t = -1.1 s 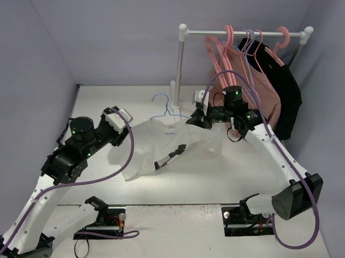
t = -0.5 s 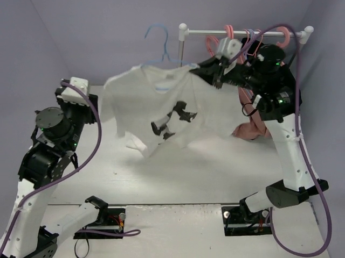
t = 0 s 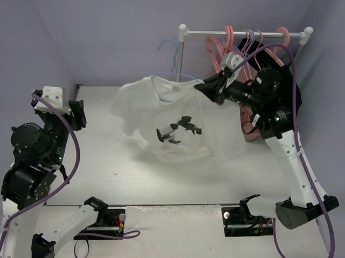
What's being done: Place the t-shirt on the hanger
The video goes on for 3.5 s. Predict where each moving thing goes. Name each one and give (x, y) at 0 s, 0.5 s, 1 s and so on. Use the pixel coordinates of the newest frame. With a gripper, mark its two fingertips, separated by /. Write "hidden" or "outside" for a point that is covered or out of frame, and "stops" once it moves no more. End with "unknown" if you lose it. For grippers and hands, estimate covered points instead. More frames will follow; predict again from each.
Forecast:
white printed t-shirt: (179, 119) (206, 134) (210, 122) (203, 110) (201, 110) (201, 107) stops
blue wire hanger: (172, 82) (211, 97) (218, 77) (213, 59) (210, 61) (208, 64) stops
bundle of pink plastic hangers: (224, 64) (224, 64) (224, 64) (226, 63) (227, 62) (229, 59) (228, 60) (227, 63)
robot's left gripper: (69, 97)/(83, 98) (91, 109)/(104, 111) (97, 107)/(110, 109) (101, 108)/(113, 110) (103, 116)/(115, 118) (95, 115)/(111, 117) (84, 129)/(101, 130) (87, 147)/(103, 147)
robot's right gripper: (196, 83)/(196, 83) (228, 108)/(228, 108) (232, 84)/(232, 84) (222, 62)/(222, 61) (216, 72)/(217, 72) (218, 81)/(241, 74) (260, 124)/(285, 125) (255, 134)/(279, 137)

